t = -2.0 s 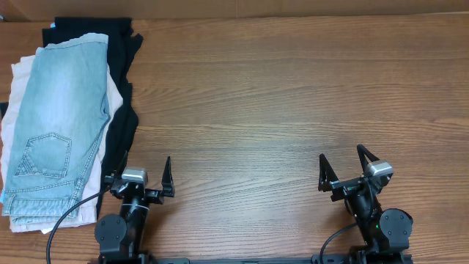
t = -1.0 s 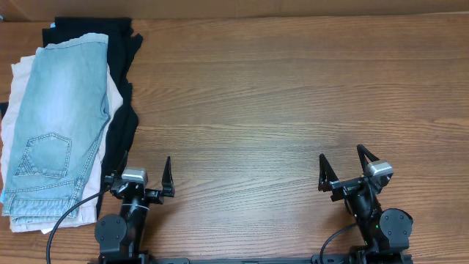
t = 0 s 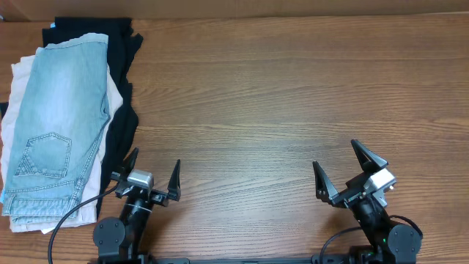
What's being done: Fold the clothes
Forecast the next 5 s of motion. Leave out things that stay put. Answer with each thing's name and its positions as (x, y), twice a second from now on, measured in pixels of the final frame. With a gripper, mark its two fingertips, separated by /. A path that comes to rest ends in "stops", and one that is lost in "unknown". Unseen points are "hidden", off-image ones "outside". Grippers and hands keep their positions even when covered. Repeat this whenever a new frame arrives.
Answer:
light blue denim shorts: (58, 128) (58, 128) (58, 128) (58, 128) (58, 128) (58, 128) (58, 128) (58, 128) (58, 128) (58, 124) (87, 112)
robot's left gripper: (140, 149)/(178, 160) (135, 135)/(176, 148) (128, 108)/(168, 116) (136, 112)/(172, 114) (94, 119)/(131, 112) (91, 124)/(122, 118) (93, 125)/(116, 120) (94, 126)/(107, 124) (87, 112)/(108, 108) (104, 116)/(104, 116) (118, 82)/(118, 82)
robot's right gripper: (314, 161)/(351, 140) (322, 163)/(363, 138) (316, 112)/(352, 95) (289, 79)/(310, 70) (273, 88)/(294, 86) (265, 90)/(290, 88) (266, 89)/(291, 87) (266, 89)/(292, 87) (267, 89)/(292, 87) (267, 89)/(292, 87) (275, 88)/(300, 87)

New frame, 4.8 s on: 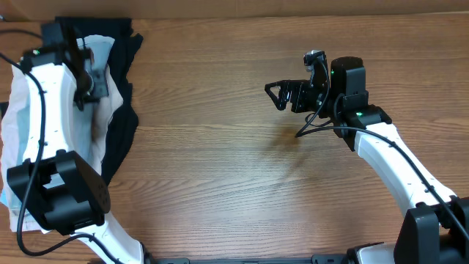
light blue denim shorts: (59, 122) (154, 115) (210, 107) (243, 98) stops
robot's left gripper: (98, 97)/(98, 97) (191, 71)/(192, 71) (285, 112)/(311, 126) (239, 84)/(271, 91) (183, 100)/(214, 103) (174, 121)/(208, 123) (172, 120)/(210, 123) (180, 130)/(213, 134) (167, 134)/(196, 135) (188, 142)/(190, 142) (197, 119)/(198, 119)
robot's right gripper: (267, 88)/(292, 86) (320, 81)/(347, 84) (356, 88)/(383, 100) (354, 88)/(381, 100) (324, 91)/(350, 101) (324, 92)/(351, 102) (323, 96)/(350, 107) (323, 97)/(349, 108) (323, 98)/(350, 109) (324, 98)/(351, 109) (330, 94)/(358, 105)

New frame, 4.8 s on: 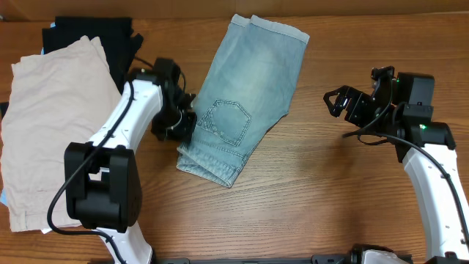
light blue denim shorts: (244, 100) (247, 99) (273, 114) (279, 118) (279, 118) (279, 118) (279, 118) (279, 118) (288, 118) (296, 119) (298, 118)
robot's left gripper: (188, 141)/(188, 141) (245, 111)/(246, 112) (327, 180)/(335, 196) (310, 140)/(330, 171) (241, 87)/(272, 102) (233, 84)/(265, 97) (233, 86)/(264, 99) (233, 86)/(264, 99) (233, 86)/(264, 99) (232, 83)/(264, 96) (230, 92)/(260, 104)
robot's right gripper: (325, 98)/(352, 109) (367, 85)/(397, 101) (430, 91)/(462, 119) (432, 91)/(463, 120) (391, 85)/(420, 108) (356, 73)/(380, 87) (334, 85)/(354, 91) (342, 93)/(349, 95) (346, 95)/(346, 95) (384, 107)/(386, 109) (381, 98)/(399, 123)

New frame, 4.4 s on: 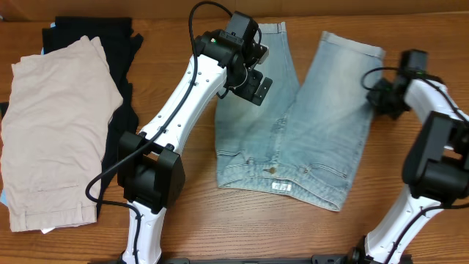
light blue denim shorts: (295, 119) (298, 119) (301, 118) (302, 118) (274, 113) (251, 110) (248, 111) (248, 111) (253, 115) (267, 122) (283, 128)
robot's left gripper: (233, 83)/(264, 96) (232, 84)/(263, 97) (226, 127)/(248, 136) (232, 147)/(232, 147) (198, 113)/(200, 114) (136, 97)/(168, 101) (161, 80)/(194, 84) (191, 80)/(224, 89) (194, 80)/(227, 90) (194, 81)/(227, 90) (195, 85)/(227, 94)
robot's right gripper: (377, 105)/(377, 105) (384, 96)/(401, 121) (365, 86)/(387, 108) (362, 87)/(384, 109) (362, 88)/(385, 109) (362, 84)/(385, 104) (346, 97)/(363, 107) (349, 98)/(360, 105) (358, 109)/(358, 110) (391, 154)/(392, 155) (403, 147)/(409, 157)

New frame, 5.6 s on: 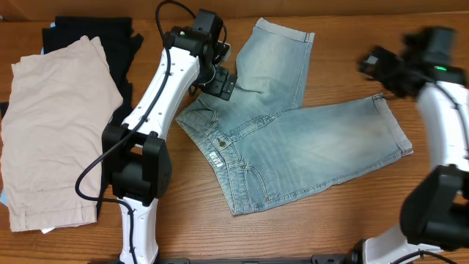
light blue denim shorts: (284, 127) (284, 127) (284, 127) (288, 126) (305, 120) (332, 118) (336, 120) (336, 120) (336, 120) (336, 119) (323, 115)
robot's left gripper: (196, 84)/(228, 94) (196, 85)/(228, 94) (195, 85)/(228, 94) (195, 85)/(228, 94) (196, 84)/(228, 93) (198, 90)/(230, 97) (205, 91)/(236, 97) (222, 77)/(252, 83) (229, 85)/(257, 93) (233, 86)/(253, 93) (242, 89)/(242, 89)
robot's right gripper: (351, 59)/(380, 74) (298, 53)/(328, 60) (298, 65)/(316, 70) (306, 70)/(306, 70) (339, 76)/(339, 76) (388, 93)/(389, 95) (387, 85)/(403, 111) (391, 66)/(412, 94) (383, 68)/(405, 95) (383, 68)/(406, 95) (380, 71)/(404, 98)

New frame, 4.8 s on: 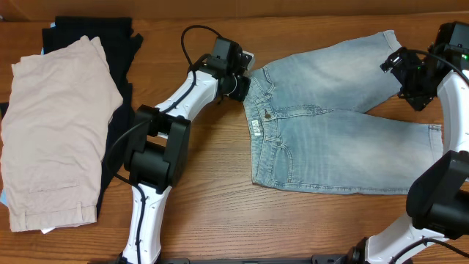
light blue denim shorts: (336, 119) (305, 109) (292, 105) (292, 105) (292, 105) (292, 105) (292, 105) (292, 105) (288, 108) (275, 115) (266, 120)
robot's left gripper: (244, 89)/(244, 89) (209, 78)/(211, 79) (171, 61)/(202, 71) (173, 68)/(211, 72) (203, 81)/(243, 89) (186, 130)/(225, 125) (194, 162)/(218, 145) (190, 154)/(222, 142) (203, 159)/(212, 158) (161, 166)/(192, 160) (160, 176)/(190, 162)
robot's right gripper: (382, 70)/(406, 96) (363, 76)/(388, 100) (357, 85)/(380, 106) (381, 91)/(409, 116) (393, 138)/(429, 171) (386, 147)/(418, 181) (380, 150)/(406, 181) (378, 147)/(403, 177) (378, 146)/(403, 177) (376, 145)/(403, 177) (364, 151)/(389, 183)

